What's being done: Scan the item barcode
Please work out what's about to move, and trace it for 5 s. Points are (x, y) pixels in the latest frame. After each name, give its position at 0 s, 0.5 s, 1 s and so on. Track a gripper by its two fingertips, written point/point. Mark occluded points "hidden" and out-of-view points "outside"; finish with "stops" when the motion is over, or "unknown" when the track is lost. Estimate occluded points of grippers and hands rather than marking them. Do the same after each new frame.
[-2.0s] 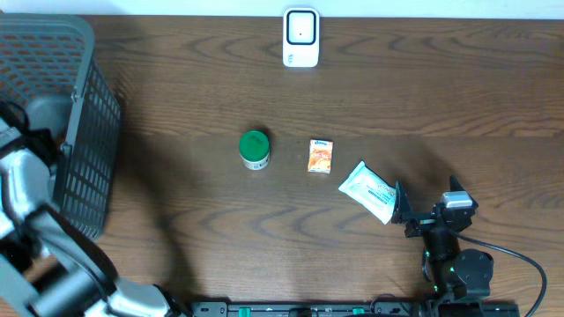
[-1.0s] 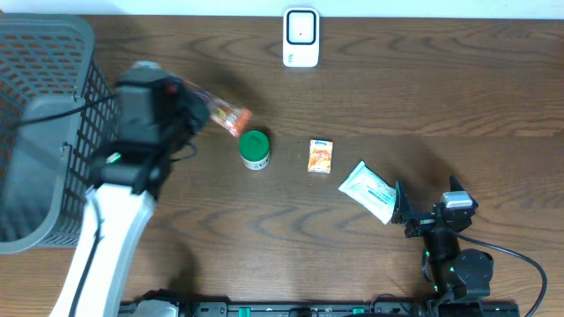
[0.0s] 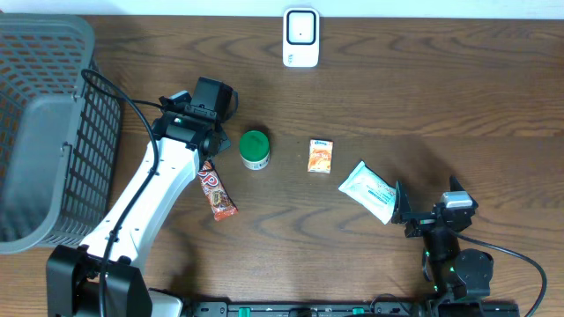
red candy bar: (211, 184) (211, 184) (211, 184) (211, 184) (211, 184) (211, 184) (211, 184) (211, 184) (214, 183) (218, 180) (274, 185)
robot's left gripper: (196, 144)/(198, 144) (199, 166)/(200, 165) (205, 180)/(206, 180) (193, 183)/(216, 169) (163, 137)/(200, 110) (89, 117)/(133, 83) (160, 159)/(200, 136) (191, 194)/(225, 177) (210, 188)/(212, 187) (210, 180)/(212, 179) (269, 183)/(271, 183)

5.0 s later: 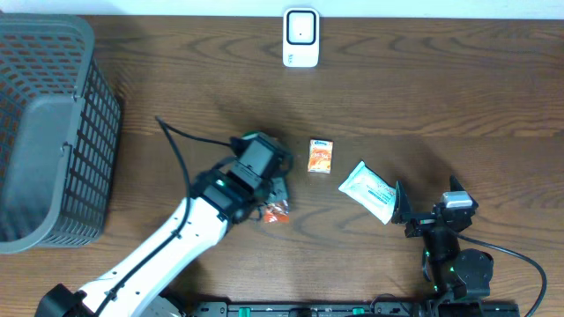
red candy bar: (274, 185) (285, 184) (295, 184) stops
small orange packet: (321, 156) (321, 156) (321, 156) (321, 156) (321, 156) (321, 156) (321, 156) (321, 156) (321, 156) (319, 156) (327, 140)
robot's left gripper: (269, 183)/(271, 183) (287, 180)/(289, 180) (282, 186)/(302, 185) (258, 106)/(302, 104) (102, 45)/(163, 14) (60, 49)/(120, 20) (64, 51)/(124, 22) (68, 53)/(126, 23) stops
robot's right gripper: (399, 182)/(447, 177) (399, 182)/(447, 177) (399, 182)/(447, 177) (399, 182)/(447, 177) (388, 185)/(432, 176) (382, 161)/(423, 159) (343, 107)/(365, 127) (325, 129)/(334, 170) (322, 131)/(322, 172) (314, 137)/(313, 173) (320, 137)/(324, 161)

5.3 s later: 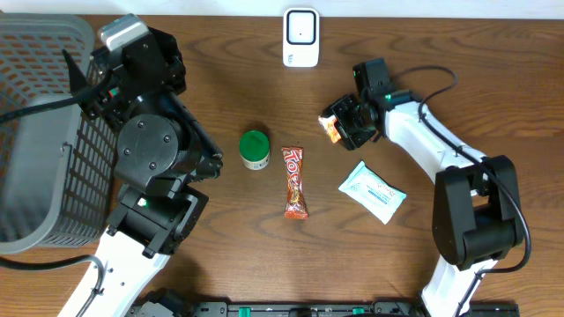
small orange packet: (334, 127) (337, 135) (337, 137) (337, 137) (337, 137) (337, 137) (337, 137) (338, 138) (338, 146) stops
robot's right gripper: (322, 116)/(336, 137) (323, 134)/(357, 152) (342, 127)/(348, 130) (342, 131)/(350, 133) (341, 138)/(351, 141) (349, 129)/(370, 138) (344, 103)/(351, 107) (329, 118)/(334, 120) (314, 126)/(341, 128) (322, 101)/(363, 102) (322, 135)/(362, 138)

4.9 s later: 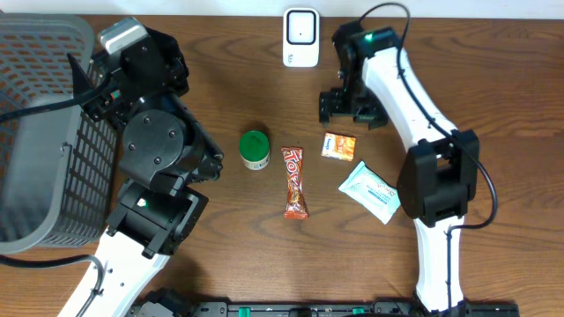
small orange packet: (338, 146) (338, 146) (339, 146) (336, 155) (332, 170) (320, 173) (310, 165) (307, 136) hidden hidden hidden
robot's left gripper: (75, 58)/(131, 26) (64, 62)/(122, 28) (64, 62)/(122, 28) (64, 62)/(122, 28) stops
robot's right gripper: (325, 125)/(366, 127) (320, 146)/(358, 153) (327, 142)/(351, 147) (330, 146)/(353, 150) (317, 169)/(341, 174) (303, 174)/(327, 179) (301, 166)/(311, 168) (299, 128)/(310, 129) (304, 104)/(317, 102) (295, 45)/(311, 44) (289, 16)/(307, 14)

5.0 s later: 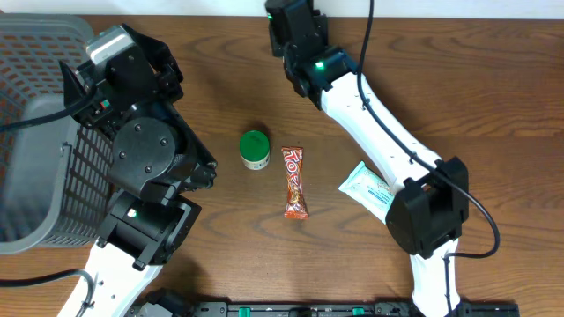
small orange packet: hidden hidden hidden hidden hidden hidden (526, 97) (544, 153) (547, 156) hidden (547, 156)
robot's left gripper: (67, 65)/(124, 31) (69, 66)/(125, 33) (73, 65)/(129, 33) (77, 64)/(133, 33) (82, 62)/(137, 33) (81, 61)/(136, 30) (73, 63)/(129, 29) (73, 63)/(129, 29) (74, 63)/(129, 29) (70, 65)/(125, 29) (69, 65)/(125, 29)
robot's right gripper: (289, 16)/(307, 14) outside (284, 20)/(300, 18) (297, 10)/(313, 9) (306, 24)/(322, 21) (404, 29)/(430, 31) (548, 90)/outside (547, 140)/outside (555, 78)/outside (421, 104)/(457, 131) (330, 157)/(370, 167)

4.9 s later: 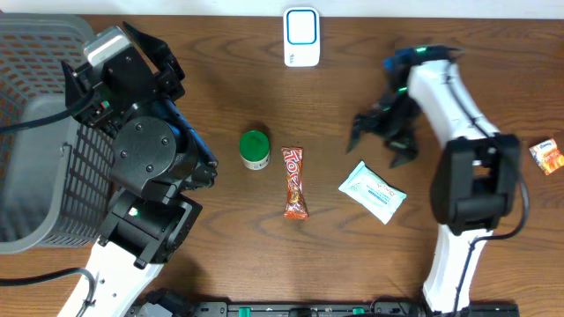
white jar with green lid: (255, 150) (255, 150) (255, 150) (255, 150) (255, 150) (255, 150) (255, 150) (256, 150) (257, 151) (267, 151) (294, 143)
robot's left gripper: (69, 65)/(125, 29) (70, 65)/(125, 29) (58, 72)/(113, 33) outside/(0, 86) outside stops
robot's right gripper: (345, 153)/(384, 166) (297, 183)/(338, 176) (272, 181)/(313, 174) (251, 153)/(291, 144) (224, 145)/(263, 134) (235, 158)/(270, 150) (241, 157)/(274, 151) (243, 159)/(275, 153) (244, 161)/(274, 156) (252, 165)/(279, 161) (286, 148)/(311, 152)

